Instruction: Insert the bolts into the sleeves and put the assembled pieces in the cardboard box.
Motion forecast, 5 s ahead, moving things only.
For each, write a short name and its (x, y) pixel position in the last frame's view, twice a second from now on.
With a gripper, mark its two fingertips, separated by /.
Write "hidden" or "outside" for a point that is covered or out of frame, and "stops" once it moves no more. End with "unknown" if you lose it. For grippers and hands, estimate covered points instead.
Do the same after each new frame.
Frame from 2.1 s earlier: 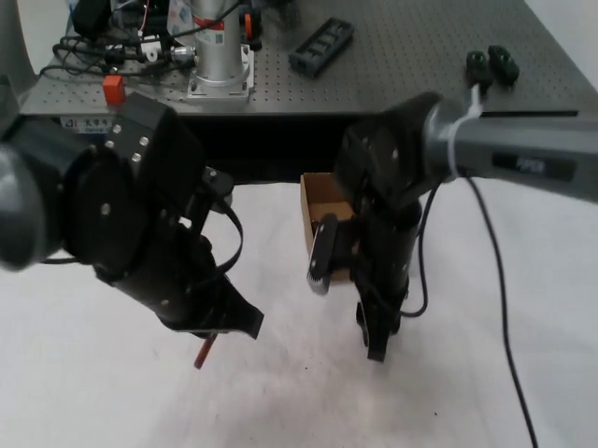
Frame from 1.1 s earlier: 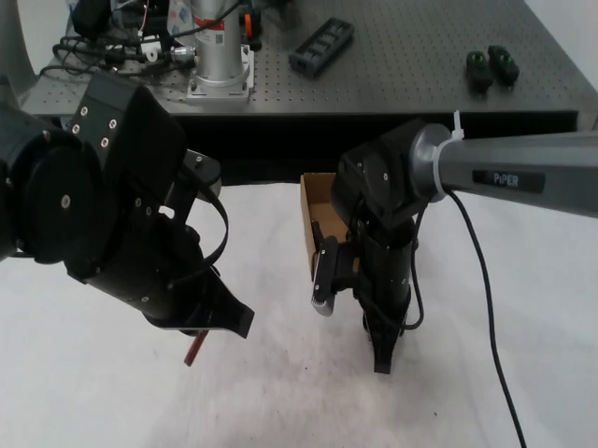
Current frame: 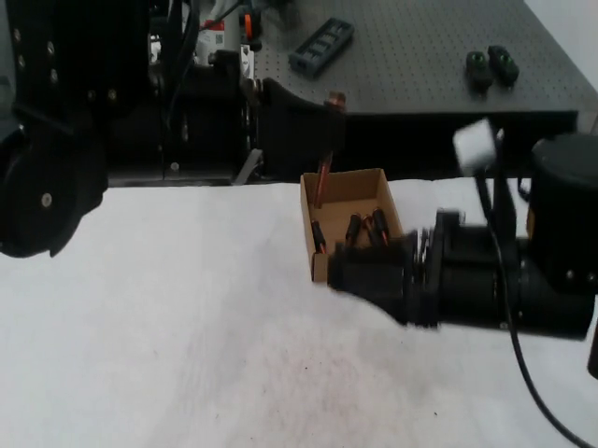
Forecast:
copper-colored bolt: (328, 149) (342, 153) (341, 145) (342, 141) (339, 129) (351, 153) (373, 207) (395, 261) (399, 272) stops
black sleeve: (337, 266) (328, 236) (326, 228) (326, 225) (327, 209) (346, 191) (377, 178) (409, 165) (531, 137) (561, 129) (561, 129)
left gripper: (340, 133)/(332, 140) (357, 132)/(347, 139) (356, 123)/(347, 131) (357, 119)/(348, 127) (355, 105)/(346, 113) (354, 103)/(345, 112) (354, 117)/(345, 125) (355, 131)/(346, 138) (363, 281)/(390, 272) (382, 280)/(414, 278) (385, 287)/(407, 287)
right gripper: (330, 271)/(335, 264) (318, 241)/(325, 236) (317, 233)/(323, 228) (315, 231)/(322, 226) (317, 215)/(323, 210) (336, 196)/(343, 192) (368, 181)/(374, 178) (399, 166)/(406, 164) (520, 140)/(526, 136) (549, 128)/(556, 131) (548, 128)/(555, 131)

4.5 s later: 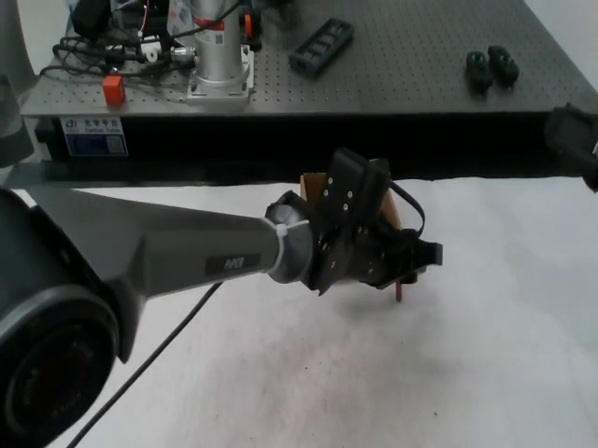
copper-colored bolt: (399, 272) (399, 272) (403, 267) (411, 248) (395, 236) (378, 224) (372, 218) (375, 222) (374, 223) (370, 232) (379, 233)
black sleeve: (561, 129) (561, 129) (560, 130) (541, 147) (470, 215) (399, 283) (383, 296) (386, 298) (382, 287) (382, 287) (387, 259)
left gripper: (382, 280)/(414, 278) (385, 287)/(407, 287) (396, 273)/(407, 272) (404, 250)/(414, 247) (392, 232)/(393, 233) (380, 215)/(372, 219) (374, 210)/(364, 215) (377, 213)/(367, 217) (376, 215)/(366, 219) (376, 225)/(363, 223) (380, 231)/(359, 220)
right gripper: (549, 128)/(556, 131) (548, 128)/(555, 131) (548, 129)/(554, 132) (529, 148)/(536, 150) (458, 220)/(464, 217) (386, 293)/(393, 283) (369, 306)/(376, 296) (372, 308)/(378, 298) (367, 296)/(374, 286) (368, 298)/(375, 285) (375, 269)/(382, 256)

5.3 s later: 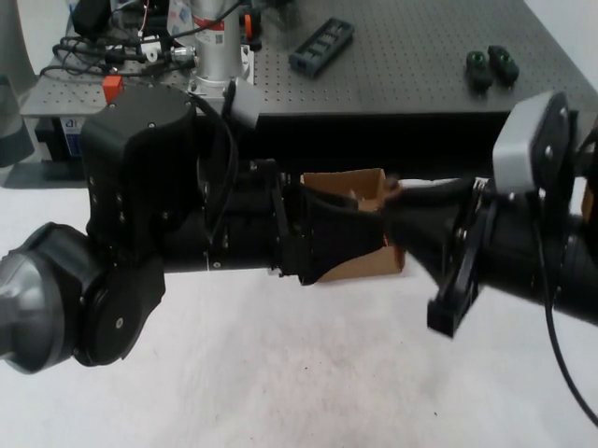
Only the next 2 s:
copper-colored bolt: (396, 226) (378, 173) (344, 203) (332, 236) (331, 238)
black sleeve: (395, 218) (378, 166) (343, 198) (331, 233) (331, 234)
left gripper: (386, 231)/(357, 212) (349, 232)/(305, 217) (250, 285)/(200, 274) (171, 366)/(114, 370) (136, 392)/(75, 399)
right gripper: (386, 225)/(392, 213) (369, 168)/(383, 161) (335, 195)/(355, 189) (359, 203)/(383, 192) (412, 183)/(430, 164)

